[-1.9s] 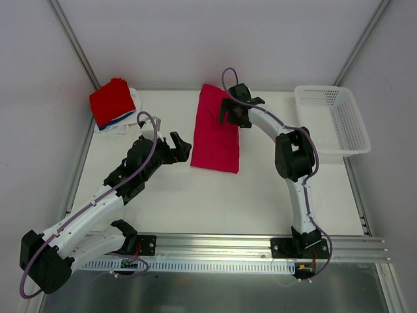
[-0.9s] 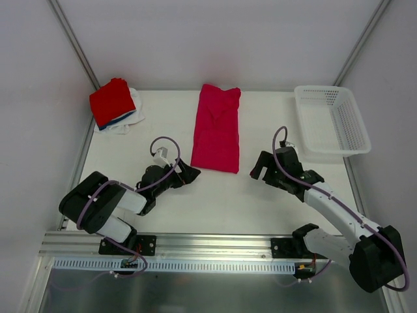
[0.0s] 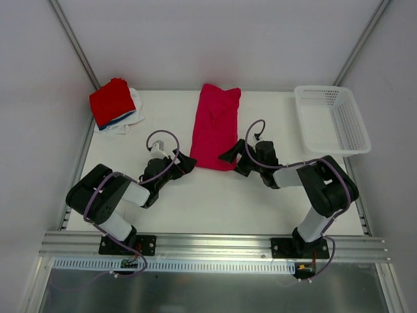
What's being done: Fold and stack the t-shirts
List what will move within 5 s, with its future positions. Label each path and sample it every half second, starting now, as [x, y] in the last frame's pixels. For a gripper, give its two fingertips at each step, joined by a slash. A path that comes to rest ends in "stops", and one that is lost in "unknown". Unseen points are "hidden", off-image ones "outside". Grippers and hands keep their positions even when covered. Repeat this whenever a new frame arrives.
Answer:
crimson t-shirt: [216, 128] [216, 128] [216, 128] [216, 129] [216, 130] [216, 137] [217, 141] [217, 135] [217, 132] [219, 130] [220, 122]
robot's left gripper: [182, 165]/[196, 159] [181, 162]/[195, 155] [188, 159]/[200, 152] [192, 162]/[199, 156] [195, 162]/[196, 162] [193, 168]/[193, 168] [195, 167]/[195, 167] [198, 153]/[199, 153] [200, 136]/[201, 135] [204, 122]/[204, 122] [207, 119]/[207, 119]
robot's right gripper: [219, 157]/[230, 166] [219, 158]/[229, 167] [220, 158]/[230, 167] [226, 166]/[228, 168] [227, 169]/[227, 169] [229, 176]/[229, 176] [235, 174]/[235, 174] [230, 156]/[230, 156] [231, 135]/[231, 135] [230, 119]/[230, 119] [229, 108]/[230, 108]

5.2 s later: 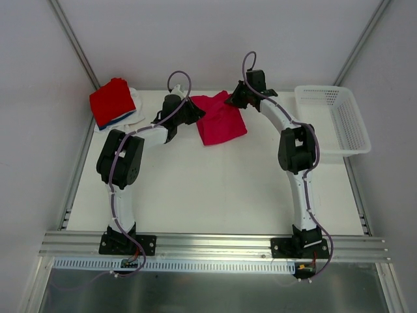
crimson t-shirt: [220, 119] [214, 116] [208, 114] [211, 107] [211, 106] [211, 106] [211, 106] [210, 104] [213, 102] stops
robot's left gripper: [205, 113]/[206, 113] [198, 109]/[198, 109] [192, 107]/[192, 106] [188, 94]/[198, 87] [172, 83]/[181, 73] [179, 105]/[193, 101] [164, 150]/[180, 149] [164, 158]/[181, 156] [167, 164]/[183, 162] [165, 158]/[182, 156] [166, 128]/[182, 122]
robot's right gripper: [227, 103]/[227, 103] [211, 91]/[222, 100] [226, 105]/[240, 111] [239, 124]/[256, 128] [231, 120]/[249, 123] [202, 89]/[214, 92] [197, 96]/[206, 102] [199, 92]/[209, 98] [212, 83]/[221, 92] [222, 49]/[233, 58] [249, 118]/[262, 120]

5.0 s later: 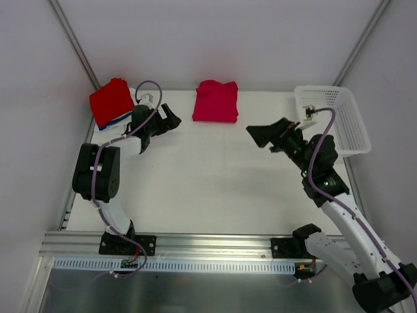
crimson t-shirt: [216, 102] [216, 102] [221, 103] [228, 104] [230, 104] [207, 107] [165, 104] [145, 96] [109, 76] [111, 83] [134, 76]
robot's left gripper: [165, 126]/[181, 120] [175, 109]/[187, 101] [187, 103]/[199, 94] [219, 110]/[226, 106] [219, 112]/[220, 111] [193, 107]/[194, 107] [154, 106]/[155, 105] [142, 85]/[143, 84] [97, 72]/[98, 72] [111, 78]/[111, 78] [134, 69]/[135, 69]
robot's right gripper: [249, 125]/[262, 127] [268, 161]/[281, 162] [263, 169]/[278, 173] [268, 175]/[284, 180] [274, 178]/[290, 183] [274, 180]/[289, 184] [277, 181]/[292, 183] [275, 183]/[290, 185] [274, 187]/[290, 189] [270, 188]/[286, 190] [262, 187]/[277, 191]

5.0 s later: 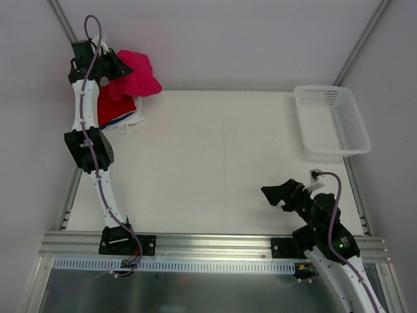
crimson t-shirt: [134, 76] [144, 79] [118, 91] [113, 95] [107, 96] [115, 95] stops
robot's left gripper: [133, 70]/[133, 70] [130, 73]/[131, 73] [104, 91]/[105, 91] [90, 105]/[90, 104] [83, 112]/[91, 107] [90, 104]/[107, 94] [85, 85]/[105, 74] [88, 91]/[108, 81] [116, 93]/[141, 87] [101, 138]/[129, 132] [89, 144]/[117, 134]
robot's right gripper: [263, 188]/[278, 191] [260, 185]/[274, 188] [260, 186]/[275, 188] [259, 187]/[274, 189] [259, 187]/[274, 190] [258, 189]/[273, 191] [259, 191]/[274, 193] [259, 193]/[274, 196] [253, 185]/[271, 185] [252, 180]/[270, 179] [253, 175]/[273, 173]

